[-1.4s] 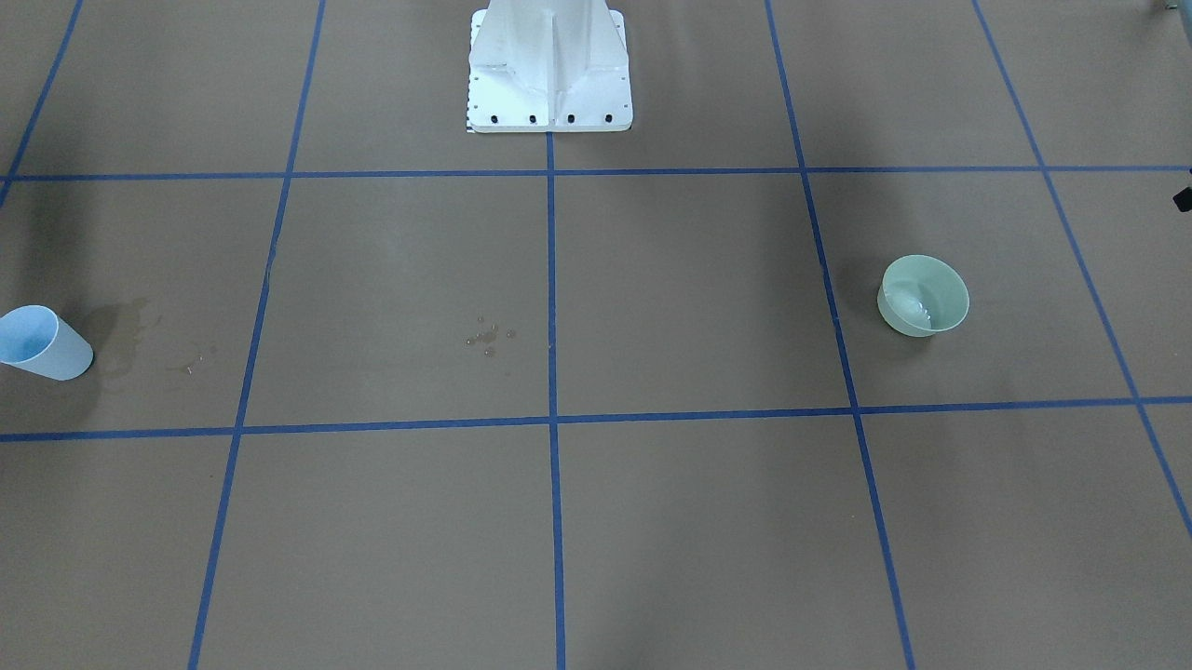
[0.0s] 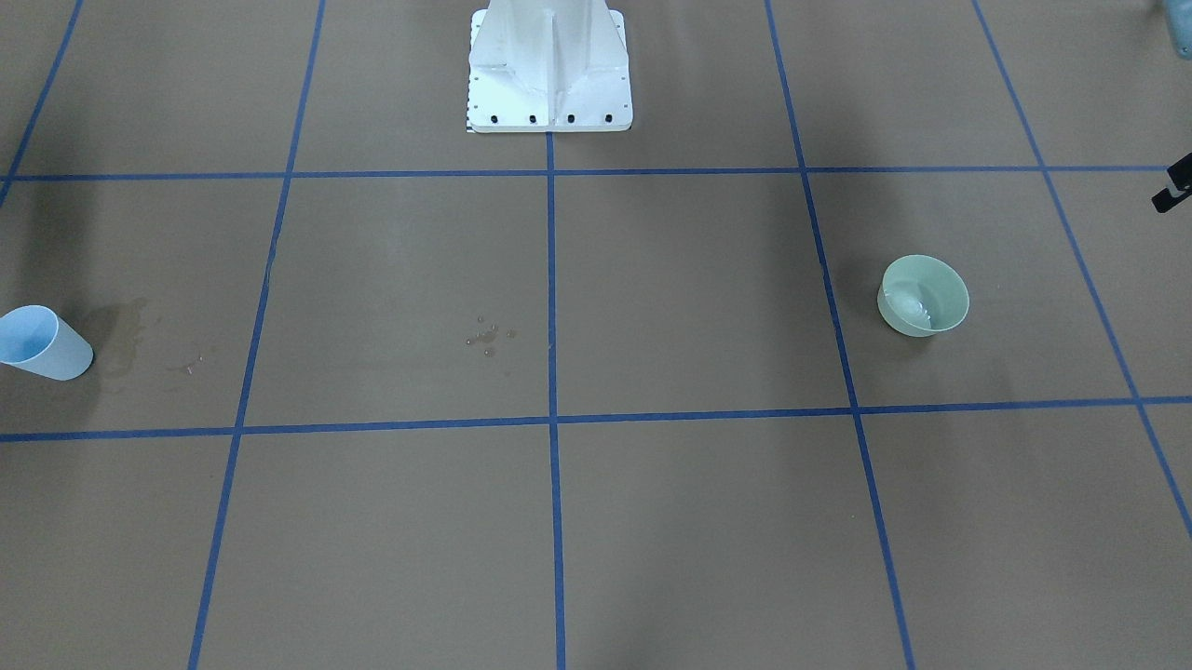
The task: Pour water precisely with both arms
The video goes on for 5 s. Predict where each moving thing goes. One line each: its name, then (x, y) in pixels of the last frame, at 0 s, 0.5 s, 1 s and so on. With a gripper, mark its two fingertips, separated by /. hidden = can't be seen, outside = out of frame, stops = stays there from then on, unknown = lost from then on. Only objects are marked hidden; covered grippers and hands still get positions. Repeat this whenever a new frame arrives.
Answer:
pale green bowl: (924, 296) (924, 296) (924, 296) (924, 296) (924, 296) (924, 296) (839, 295) (715, 293) (607, 293) (575, 294) (550, 297)
robot's left gripper: outside/(1157, 207) (1172, 216)/(1113, 215) (1058, 255)/(1006, 249) (1012, 271)/(956, 271) (979, 284)/(924, 283) (967, 293)/(915, 293) (930, 300)/(914, 300) (793, 301)/(792, 301) (618, 285)/(617, 285) (594, 288)/(593, 288) (589, 286)/(588, 286)

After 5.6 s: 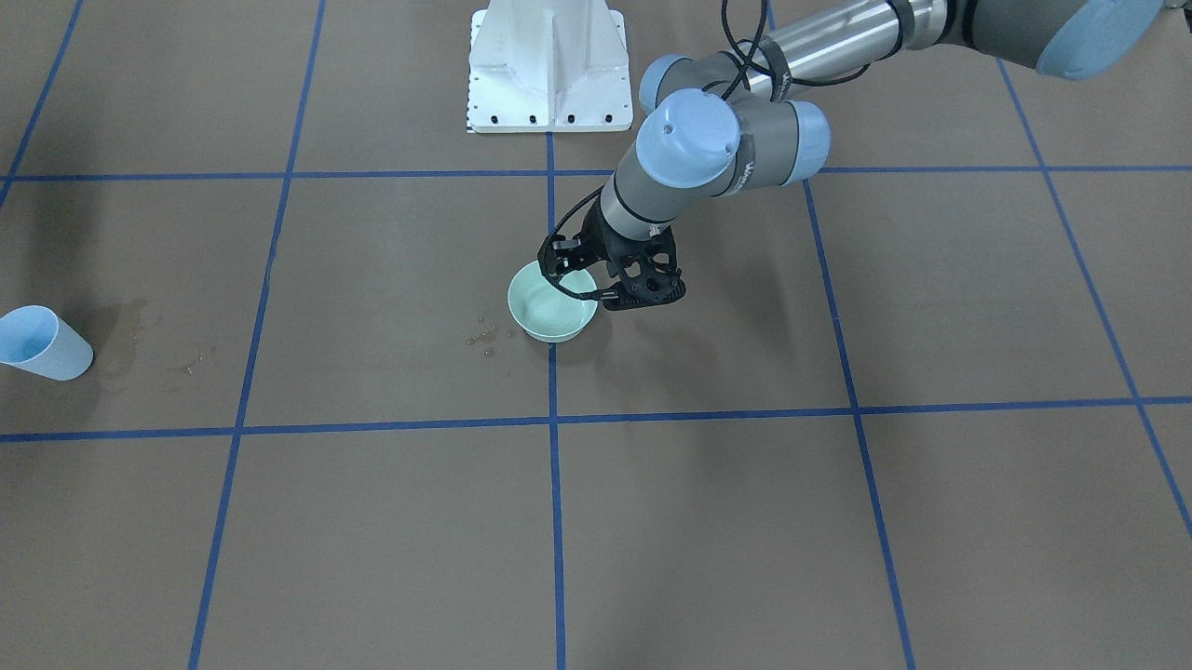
light blue cup: (45, 342) (45, 342) (45, 342) (45, 342) (45, 342) (45, 342) (45, 343) (46, 343) (46, 344) (58, 345) (105, 343)
robot's left gripper: (609, 269)/(551, 274) (623, 261)/(563, 265) (626, 262)/(567, 266) (630, 263)/(571, 268) (631, 263)/(572, 268) (631, 263)/(572, 268) (632, 264)/(572, 268) (632, 264)/(573, 269) (636, 268)/(577, 273) (639, 271)/(580, 276) (716, 270)/(658, 275)
robot's right gripper: outside outside outside outside (6, 273)/outside (36, 286)/outside (55, 292)/outside (62, 305)/outside (72, 319)/(2, 357) (74, 330)/(21, 359) (121, 331)/(74, 361)

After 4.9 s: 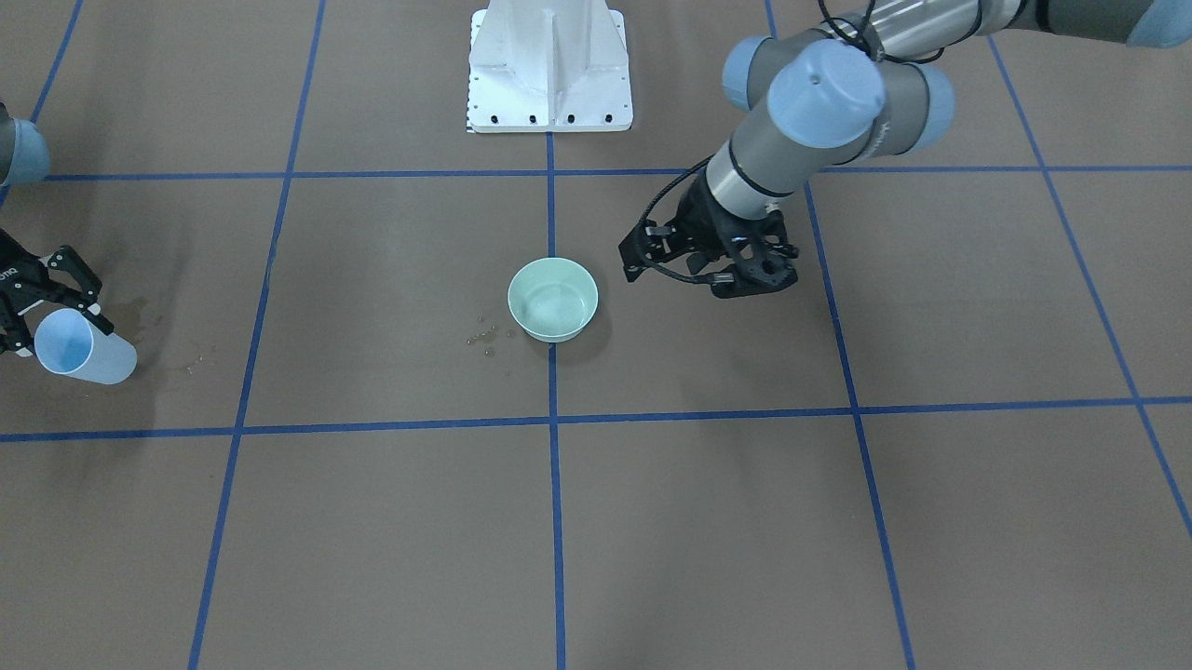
light blue cup: (84, 348) (180, 325) (303, 292) (398, 275) (443, 283) (474, 281) (489, 270) (484, 259) (479, 249) (482, 247) (461, 252)
robot's left gripper: (685, 271)/(626, 276) (828, 270)/(773, 271) (894, 284)/(840, 283) (909, 290)/(853, 290) stops
robot's right gripper: (107, 331)/(59, 361) (187, 317)/(137, 346) (345, 274)/(296, 302) (426, 253)/(384, 282) (450, 262)/(424, 294) (493, 263)/(476, 293) (499, 252)/(493, 281) (493, 239)/(492, 267) (485, 233)/(487, 261) (476, 225)/(478, 252) (493, 233)/(483, 254)

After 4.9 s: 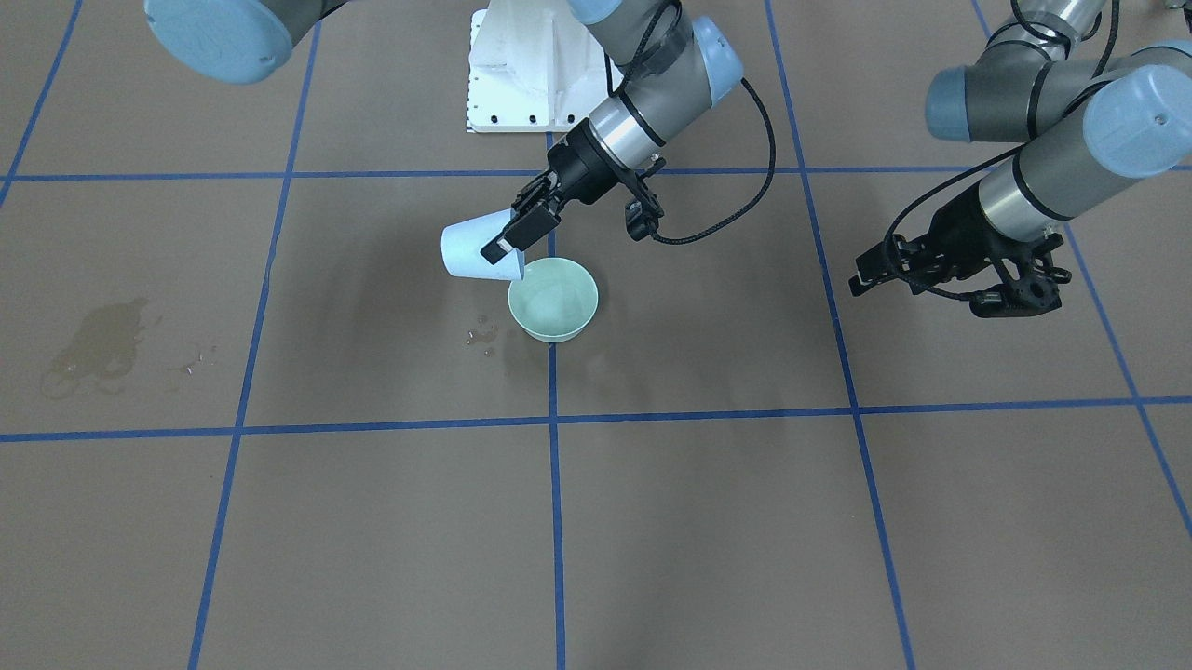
light blue cup: (484, 246) (380, 273) (275, 300) (187, 324) (118, 342) (65, 333) (19, 325) (19, 316) (20, 308) stops
robot's left gripper: (909, 289)/(854, 290) (908, 289)/(853, 289) (908, 287)/(851, 287) (905, 282)/(849, 281) (905, 281)/(849, 280) (905, 280)/(848, 280) (902, 278)/(846, 278) (901, 278)/(845, 278) (901, 277)/(845, 277) (900, 273)/(843, 272) (897, 267)/(841, 265)
robot's right gripper: (492, 232)/(486, 254) (461, 238)/(427, 253) (328, 284)/(267, 298) (232, 323)/(164, 326) (156, 339)/(93, 338) (72, 346)/(14, 342) (34, 319)/outside (38, 302)/outside (37, 304)/outside (43, 302)/outside (49, 295)/outside

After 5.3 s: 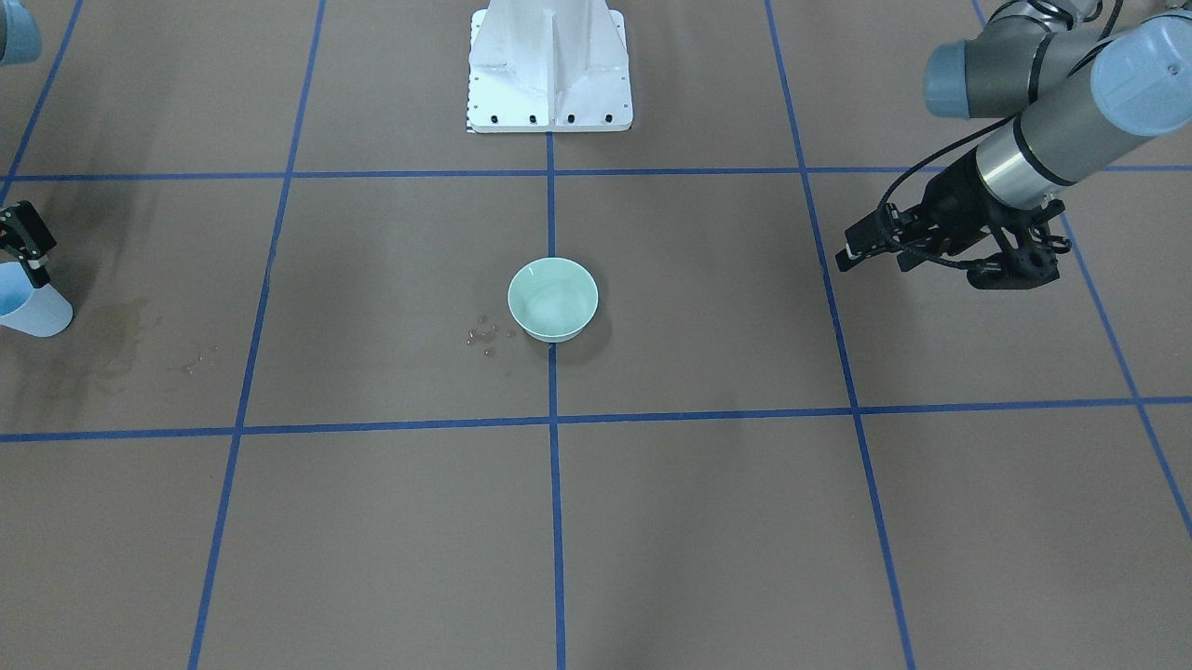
pale green bowl: (553, 300) (553, 300) (553, 300) (553, 300) (555, 301) (557, 302) (562, 303) (586, 304) (610, 305) (691, 300) (855, 288)
robot's left gripper: (897, 267)/(841, 266) (897, 269)/(841, 268) (887, 273)/(830, 272) (762, 298)/(701, 299) (658, 300)/(597, 302) (635, 301)/(581, 303) (617, 304)/(595, 305) (604, 302)/(602, 302) (639, 302)/(638, 302) (801, 292)/(799, 292) (970, 286)/(968, 286)
robot's right gripper: (39, 285)/outside outside outside outside outside outside outside stops

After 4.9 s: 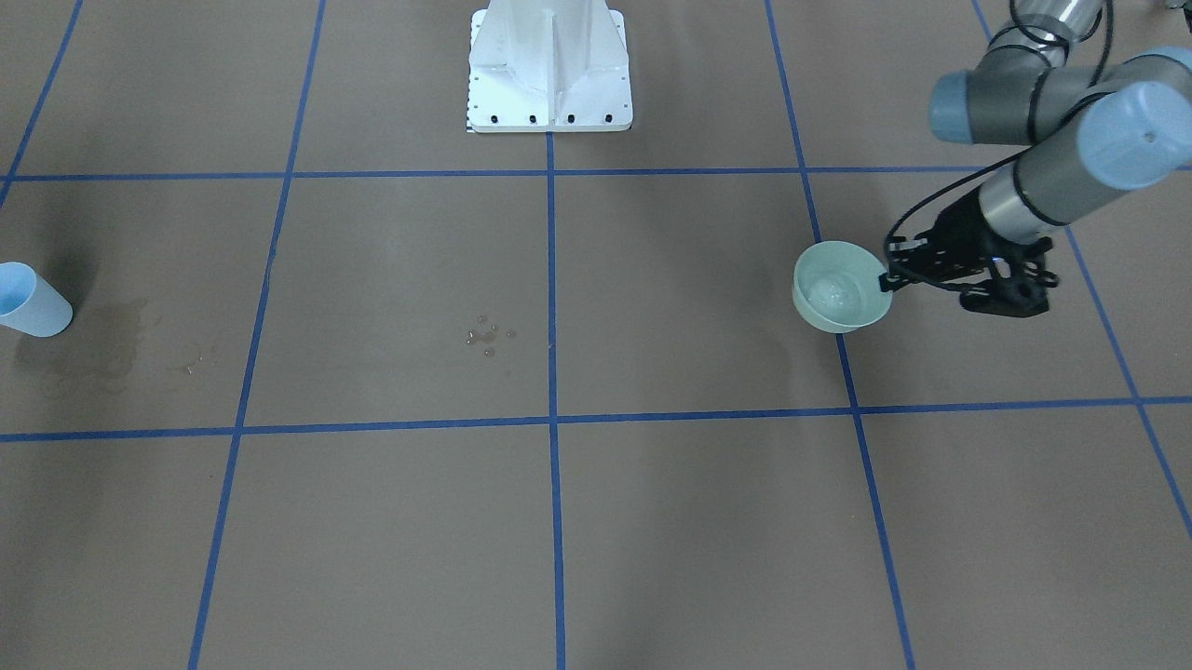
pale green bowl: (842, 287) (901, 293) (960, 300) (991, 303) stops
robot's left gripper: (940, 286)/(938, 285) (1030, 293)/(1028, 293) (1033, 295)/(1031, 295) (1069, 295)/(1026, 284) (1160, 268)/(1093, 252) outside outside outside outside stops

